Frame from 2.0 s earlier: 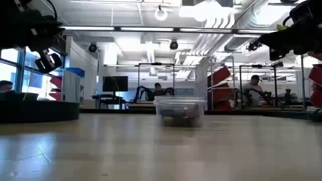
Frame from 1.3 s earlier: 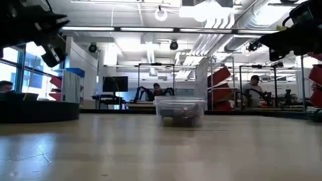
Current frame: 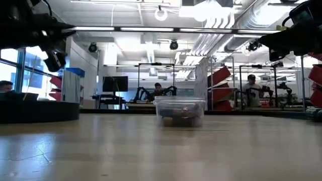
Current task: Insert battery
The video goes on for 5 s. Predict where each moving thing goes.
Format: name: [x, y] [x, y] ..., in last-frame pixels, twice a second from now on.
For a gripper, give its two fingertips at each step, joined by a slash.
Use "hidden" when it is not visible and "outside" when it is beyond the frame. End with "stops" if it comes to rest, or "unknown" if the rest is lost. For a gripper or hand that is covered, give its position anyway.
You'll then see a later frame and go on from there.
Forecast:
round black clock: [31, 112] [31, 112] [31, 112] [31, 112] [38, 112] [44, 113] [48, 114] [51, 115] [51, 115] [46, 114] [43, 114]
clear plastic battery container: [180, 112] [180, 112] [180, 112] [180, 112] [180, 112] [180, 112] [180, 112] [180, 112] [170, 111] [164, 110] [163, 110]
left gripper: [76, 32]/[75, 26] [78, 40]/[77, 36] [61, 71]/[60, 69] [49, 91]/[50, 89] [55, 101]/[56, 99] outside outside outside [6, 101]/[10, 100] [2, 102]/[6, 100] [0, 105]/[2, 101]
right gripper: [257, 40]/[260, 37] [257, 40]/[260, 37] [257, 40]/[260, 37] [257, 40]/[260, 37] [255, 31]/[257, 27] [239, 42]/[239, 37] [215, 69]/[213, 65] [190, 96]/[187, 92] [185, 105]/[182, 103] [181, 110]/[179, 108] [175, 107]/[173, 104]

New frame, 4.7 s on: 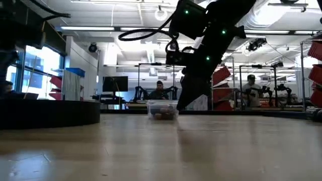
round black clock: [43, 114] [43, 114] [43, 114] [84, 114] [125, 115] [128, 115] [128, 116] [130, 117] [130, 118] [130, 116] [127, 110]
left gripper: [0, 103]/[3, 101] [0, 106]/[2, 102] [0, 108]/[0, 103] [25, 116]/[31, 109] [50, 123]/[62, 115] [70, 124]/[78, 116] [69, 126]/[80, 116] [68, 125]/[80, 116] [50, 127]/[67, 119] [45, 129]/[62, 122] [54, 129]/[67, 122]
right gripper: [179, 111]/[177, 108] [172, 104]/[170, 101] [165, 97]/[163, 95] [178, 111]/[175, 105] [192, 124]/[188, 116] [185, 126]/[181, 117] [194, 128]/[191, 118] [201, 130]/[199, 121] [203, 123]/[210, 126] [197, 114]/[211, 129] [184, 103]/[202, 128]

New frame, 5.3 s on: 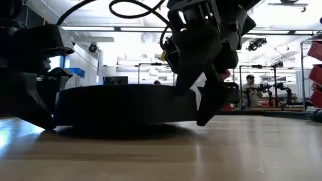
round black clock: [125, 105] [120, 109] [115, 113] [112, 118] [108, 118] [115, 116] [105, 116] [103, 117] [104, 117] [101, 117] [98, 116]
left gripper: [53, 129]/[66, 122] [49, 130]/[63, 122] [44, 130]/[61, 122] [42, 130]/[59, 122] [38, 130]/[56, 122] [39, 127]/[58, 120] [24, 120]/[46, 115] [34, 125]/[50, 118] [40, 128]/[54, 120] [37, 128]/[53, 120] [33, 127]/[51, 119]
right gripper: [179, 96]/[200, 126] [164, 96]/[193, 127] [148, 96]/[186, 128] [139, 100]/[182, 131] [135, 99]/[176, 130] [142, 101]/[179, 123] [137, 100]/[172, 119] [142, 101]/[176, 120] [138, 102]/[172, 125] [134, 102]/[168, 126] [144, 104]/[167, 117]

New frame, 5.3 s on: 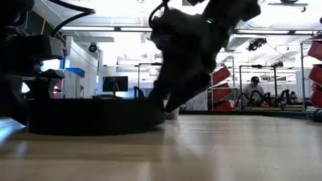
round black clock: [96, 116] [102, 115] [104, 105] [111, 97] [120, 92] [129, 87] [128, 84] [115, 82] [101, 82] [89, 87] [83, 90]
left gripper: [31, 127]/[50, 119] [31, 126]/[51, 119] [36, 126]/[56, 119] [42, 123]/[62, 117] [45, 112]/[66, 110] [49, 101]/[70, 103] [42, 89]/[61, 93] [18, 76]/[33, 80] [0, 65]/[11, 69] outside outside
right gripper: [149, 105]/[167, 112] [170, 125]/[172, 109] [166, 123]/[165, 97] [161, 112]/[168, 82] [157, 101]/[160, 76] [153, 90]/[153, 69] [149, 80]/[143, 62] [143, 72]/[130, 54] [136, 67]/[116, 50] [128, 77]/[105, 61] [131, 87]/[103, 64]

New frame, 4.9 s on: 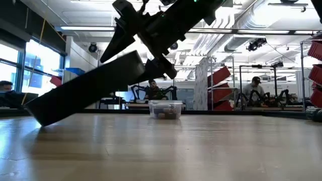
round black clock: [85, 88] [76, 98] [68, 108] [65, 116] [94, 117] [112, 116] [129, 117] [147, 118] [153, 119] [155, 119] [157, 119]
left gripper: outside outside outside outside [43, 113]/[48, 107] [58, 114]/[62, 108] [69, 119]/[74, 114] [78, 125]/[86, 121] [83, 124]/[90, 120] [87, 121]/[93, 117] [89, 122]/[94, 118]
right gripper: [128, 85]/[101, 62] [142, 96]/[110, 74] [157, 107]/[119, 87] [156, 86]/[125, 70] [169, 86]/[153, 80] [164, 90]/[154, 88] [158, 91]/[151, 89] [155, 91]/[150, 89] [160, 91]/[157, 89] [168, 91]/[165, 89] [176, 89]/[173, 89]

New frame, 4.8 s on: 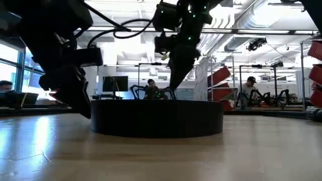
round black clock: [157, 119] [157, 119] [157, 119] [158, 119] [164, 119] [162, 118] [161, 118] [157, 118] [132, 115] [143, 98] [139, 87]
left gripper: [90, 119]/[94, 116] [86, 123]/[94, 120] [85, 122]/[93, 119] [88, 121]/[95, 118] [88, 120]/[96, 117] [99, 117]/[106, 114] [110, 113]/[117, 110] [119, 111]/[125, 108] [122, 103]/[127, 100] [129, 77]/[135, 71] [127, 58]/[132, 53]
right gripper: [173, 90]/[171, 89] [180, 94]/[177, 93] [185, 103]/[182, 102] [185, 106]/[182, 104] [179, 103]/[176, 101] [177, 95]/[174, 94] [175, 87]/[172, 86] [174, 80]/[171, 79] [184, 60]/[182, 59] [192, 43]/[189, 42] [191, 43]/[188, 41]

